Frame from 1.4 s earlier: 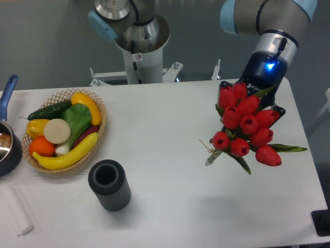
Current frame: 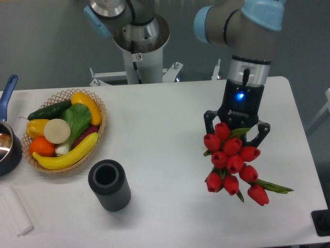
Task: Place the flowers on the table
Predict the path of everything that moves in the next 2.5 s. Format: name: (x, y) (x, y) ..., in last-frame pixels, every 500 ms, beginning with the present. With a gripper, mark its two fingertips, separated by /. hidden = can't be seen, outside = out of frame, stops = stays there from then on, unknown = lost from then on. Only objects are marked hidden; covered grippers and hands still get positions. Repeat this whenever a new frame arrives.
red tulip bouquet: (235, 164) (219, 171) (206, 177) (197, 182) (194, 183) (194, 183)
gripper: (238, 161)/(218, 156) (226, 167)/(209, 161) (222, 169)/(209, 161) (211, 179)/(199, 170) (218, 181)/(194, 165) (233, 170)/(204, 157)

